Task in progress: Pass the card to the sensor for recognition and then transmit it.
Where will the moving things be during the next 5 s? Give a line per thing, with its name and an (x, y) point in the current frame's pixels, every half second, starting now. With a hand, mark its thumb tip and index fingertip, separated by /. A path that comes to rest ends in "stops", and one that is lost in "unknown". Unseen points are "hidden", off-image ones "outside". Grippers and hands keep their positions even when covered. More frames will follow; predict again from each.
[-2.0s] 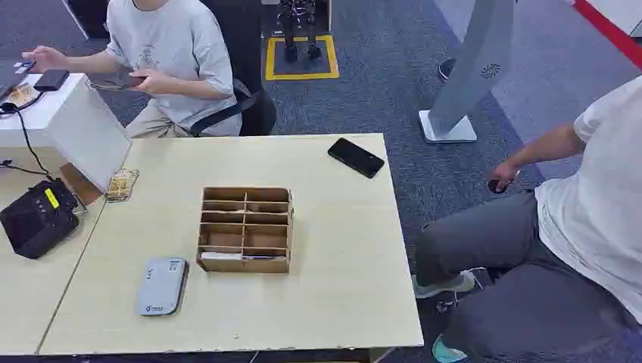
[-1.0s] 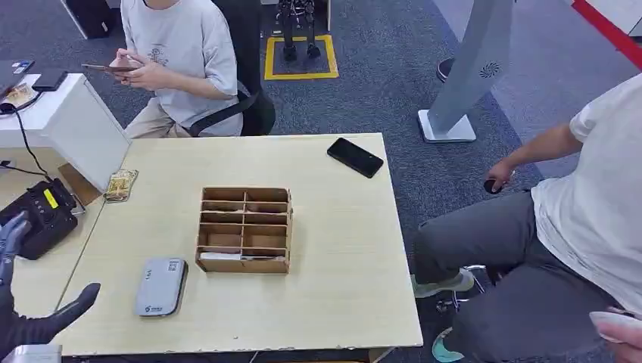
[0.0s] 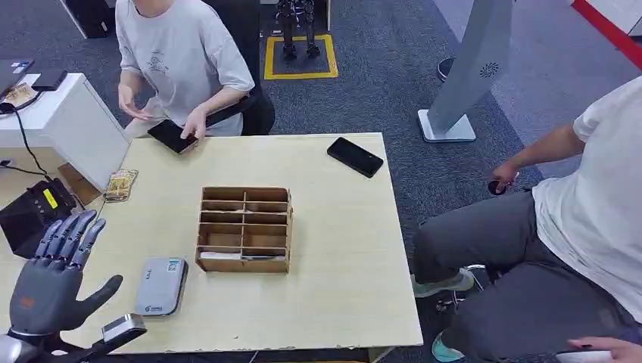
gold picture card: (121, 185) (121, 185) (121, 185) (131, 172) (114, 234) (99, 264) (87, 259) (84, 256) (96, 259) (114, 264) (121, 268)
smartphone in brown case: (173, 136) (164, 144) (155, 152) stops
white and black handheld controller: (585, 359) hidden hidden hidden hidden hidden hidden hidden (604, 343) (578, 341) (556, 337)
left robot hand: (119, 279)/(103, 222) (109, 275)/(91, 217) (99, 271)/(79, 212) (98, 271)/(75, 214) (99, 273)/(77, 215) (95, 284)/(76, 216) (89, 269)/(87, 243) (86, 261)/(90, 249) (96, 261)/(97, 250) (113, 268)/(111, 253) (119, 272)/(118, 257)
card-giving person's right hand in image: (184, 136)/(196, 140) (152, 155)/(157, 164) (120, 174)/(119, 187) (143, 161)/(140, 168) (127, 216)/(117, 215) (111, 245)/(100, 239) (104, 244)/(93, 238) (111, 207)/(102, 216) (117, 178)/(107, 198) (129, 173)/(117, 189) (153, 166)/(142, 177)
operator's right hand in image: (570, 342)/(580, 361) (577, 346)/(587, 361) (583, 350)/(594, 361) (588, 350)/(598, 361) (586, 348)/(597, 361) (589, 354)/(602, 361) (601, 355)/(614, 361) (610, 338)/(601, 352) (605, 328)/(581, 348) (578, 329)/(558, 349) (554, 325)/(537, 346)

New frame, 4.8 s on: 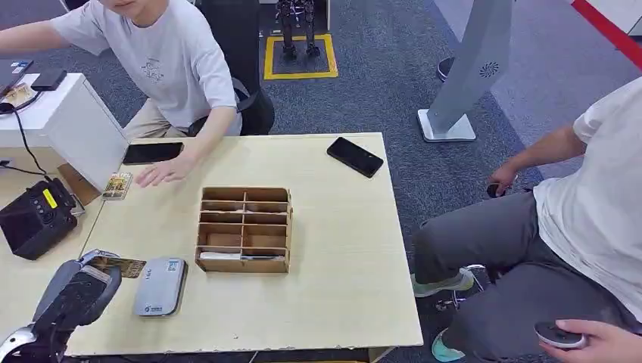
gold picture card: (117, 267) (125, 269) (134, 272) (139, 275) (142, 278) stops
gold picture card: hidden hidden hidden (194, 186) (220, 247) (231, 272) stops
wooden compartment organizer: (245, 230) (249, 234) (254, 239) stops
white and black handheld controller: (560, 336) (550, 338) (540, 341) (533, 342) (528, 343) (519, 341) (507, 338) (502, 336) stops
left robot hand: (115, 271)/(114, 256) (124, 274)/(124, 259) (132, 278)/(133, 263) (139, 281)/(140, 266) (142, 284)/(142, 269) stops
card-giving person's right hand in image: (147, 169)/(136, 181) (161, 160)/(150, 170) (174, 151)/(164, 158) (190, 172)/(184, 180) (212, 237)/(214, 253) (220, 238)/(227, 254) (219, 194)/(228, 207) (219, 187)/(229, 198) stops
operator's right hand in image: (558, 324)/(541, 345) (548, 326)/(533, 348) (538, 329)/(524, 350) (530, 330)/(518, 352) (525, 331)/(514, 353) (515, 330)/(505, 351) (502, 327)/(493, 348) (497, 324)/(487, 345) stops

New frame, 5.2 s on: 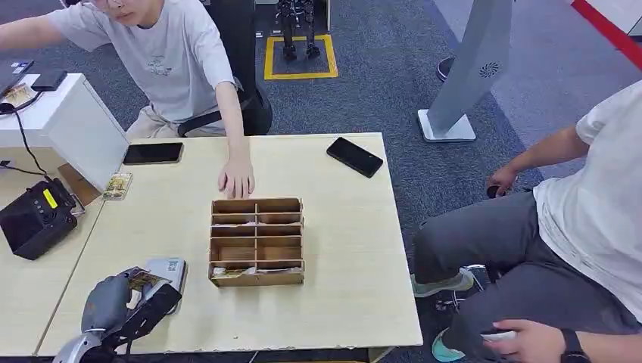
gold picture card: (143, 281) (155, 279) (164, 275) (165, 274) (171, 264) (180, 246) (180, 245) (101, 111) (89, 112) (107, 123) (147, 159)
white and black handheld controller: (500, 336) (500, 337) (508, 330) (539, 303) (602, 249) (577, 230) (507, 211) (507, 211) (505, 212) (522, 215) (581, 221)
left robot hand: (144, 286)/(144, 272) (155, 280)/(154, 268) (164, 275)/(165, 263) (165, 274)/(167, 262) (168, 268)/(168, 256) (176, 252)/(163, 236) (176, 251)/(162, 235) (97, 113)/(92, 101) (85, 113)/(82, 101) (93, 122)/(83, 97) (104, 149)/(66, 75)
card-giving person's right hand in image: (221, 189)/(230, 198) (221, 189)/(230, 198) (222, 190)/(231, 198) (222, 190)/(232, 198) (223, 189)/(231, 198) (217, 186)/(224, 195) (191, 178)/(196, 183) (162, 163)/(184, 183) (109, 115)/(108, 121) (124, 125)/(122, 130) (162, 155)/(160, 160)
operator's right hand in image: (494, 324)/(483, 344) (495, 326)/(485, 345) (504, 320)/(490, 338) (539, 292)/(515, 308) (608, 236)/(568, 247) (583, 214)/(543, 230) (526, 204)/(481, 211) (526, 203)/(483, 212) (520, 201)/(478, 211) (539, 206)/(494, 216) (612, 209)/(563, 213)

